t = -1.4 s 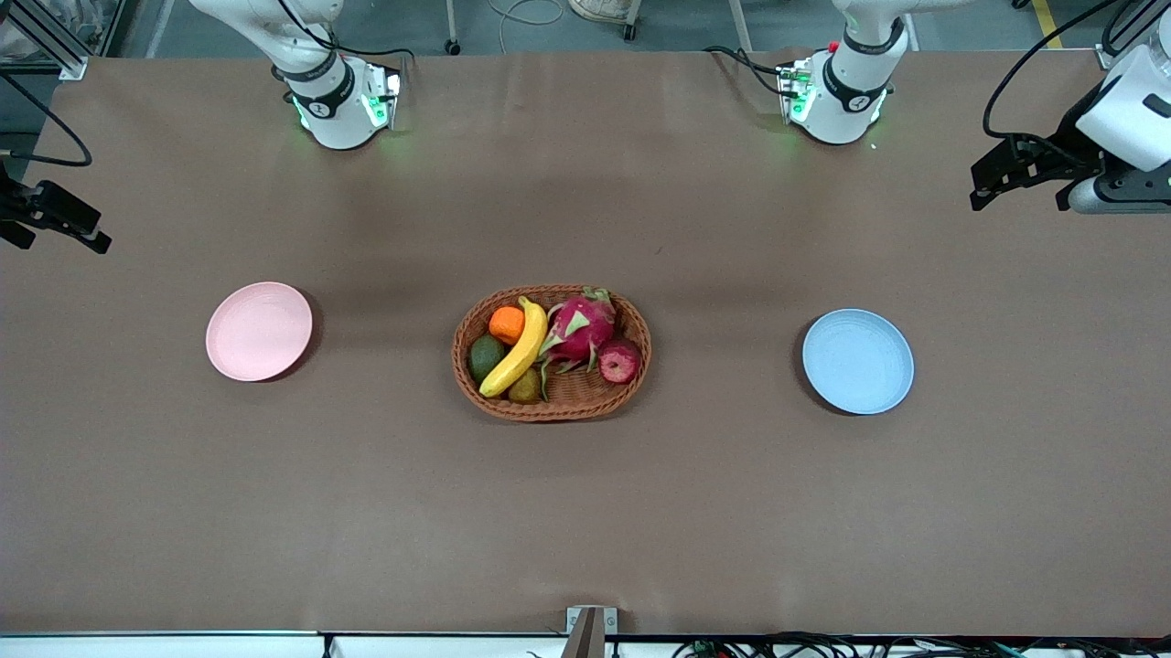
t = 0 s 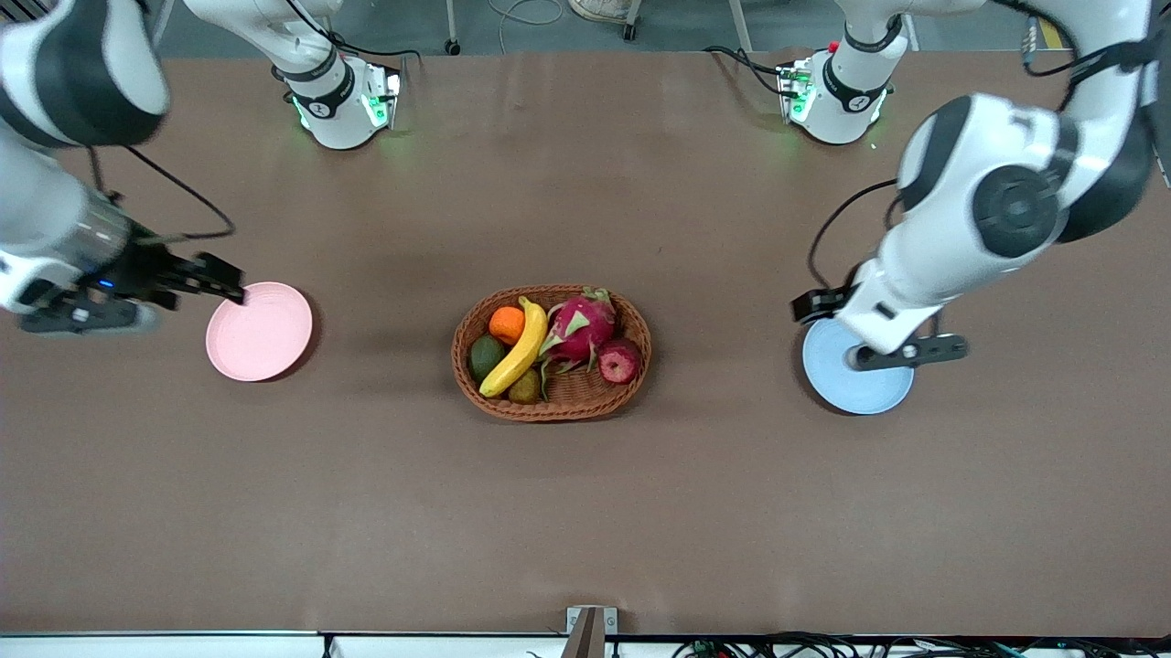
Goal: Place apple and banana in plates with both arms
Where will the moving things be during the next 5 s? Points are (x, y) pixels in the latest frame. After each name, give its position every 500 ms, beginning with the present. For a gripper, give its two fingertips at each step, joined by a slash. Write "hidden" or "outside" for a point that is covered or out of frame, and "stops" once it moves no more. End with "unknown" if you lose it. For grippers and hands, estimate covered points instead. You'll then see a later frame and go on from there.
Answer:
yellow banana: (520, 349) (520, 349) (520, 349) (520, 349) (520, 349) (520, 349) (503, 346) (357, 348) (229, 358) (237, 345) (245, 332)
red apple: (618, 362) (618, 362) (618, 362) (618, 362) (618, 362) (720, 369) (827, 371) (878, 355) (866, 355) stops
robot's left gripper: (807, 316)/(869, 309) (695, 358)/(745, 337) (617, 376)/(655, 343) (603, 380)/(635, 345) (601, 376)/(628, 347) (656, 379)/(686, 347) (818, 392)/(852, 365) (864, 366)/(898, 344) (847, 372)/(881, 351) (866, 387)/(910, 360) (956, 328)/(1020, 308)
robot's right gripper: (177, 303)/(241, 299) (364, 324)/(417, 341) (456, 341)/(497, 372) (494, 355)/(527, 384) (501, 353)/(529, 380) (507, 355)/(529, 376) (500, 357)/(515, 371) (336, 367)/(356, 378) (220, 367)/(240, 370) (232, 350)/(252, 351) (243, 338)/(262, 338)

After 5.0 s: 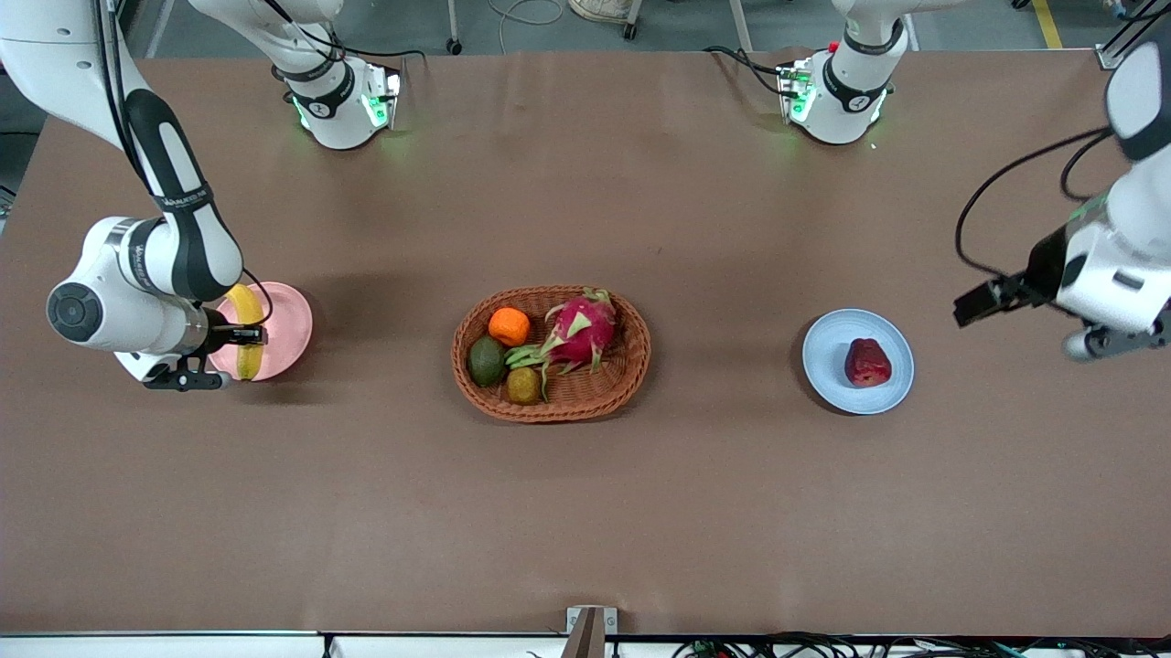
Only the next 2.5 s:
robot's left gripper: (960, 320)/(1026, 302) (973, 236)/(1052, 229) (953, 202)/(1030, 196) stops
robot's right gripper: (243, 338)/(263, 338) (234, 338)/(268, 338) (130, 336)/(188, 336) (25, 299)/(99, 300) outside/(76, 276) (4, 275)/(81, 280)

